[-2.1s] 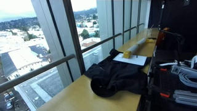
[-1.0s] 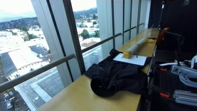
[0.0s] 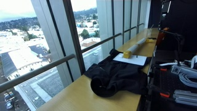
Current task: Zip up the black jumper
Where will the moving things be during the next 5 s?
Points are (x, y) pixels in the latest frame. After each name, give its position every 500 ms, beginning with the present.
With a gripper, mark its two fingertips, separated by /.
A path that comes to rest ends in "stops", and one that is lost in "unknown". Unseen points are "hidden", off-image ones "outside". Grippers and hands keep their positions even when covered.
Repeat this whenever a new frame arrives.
gripper: (164, 19)/(163, 20) (148, 30)/(146, 32) (136, 41)/(133, 43) (130, 48)/(127, 51) (129, 53)/(126, 57) (126, 57)/(124, 62) (121, 59)/(118, 63) (119, 59)/(115, 63) (126, 55)/(122, 60) (130, 56)/(126, 61) (130, 58)/(127, 63)

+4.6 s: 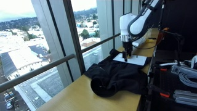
gripper: (130, 56)/(126, 61) (130, 59)/(127, 64) (128, 59)/(125, 64) (122, 60)/(120, 65) (120, 62)/(117, 67) (122, 61)/(119, 66) (125, 61)/(122, 67) (125, 61)/(123, 66) (124, 63)/(122, 65) (122, 63)/(122, 64) (120, 64)/(120, 65)

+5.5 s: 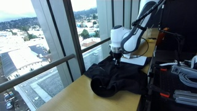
zipper pull: (117, 68) (115, 70) (113, 72) (111, 75) (110, 77) (108, 79) (106, 80) (104, 82) (102, 84) (100, 87) (98, 91)
gripper: (118, 67)/(118, 68) (116, 68)/(116, 69) (113, 71)/(113, 72) (112, 73)/(112, 74) (110, 75)/(110, 76) (109, 76)/(108, 77) (105, 78)/(105, 80) (105, 79)/(105, 81) (101, 81)/(101, 83) (100, 83)/(100, 85) (97, 86)/(96, 88)

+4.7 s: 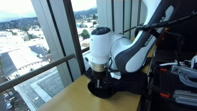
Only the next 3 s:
zipper pull: (99, 89) (97, 92) (95, 92) (99, 88) (101, 87) stops
gripper: (99, 85)/(98, 87) (96, 87)/(96, 89) (95, 87)/(94, 89) (90, 82)/(89, 91) (97, 66)/(95, 76) (112, 54)/(109, 61) (125, 49)/(120, 54)

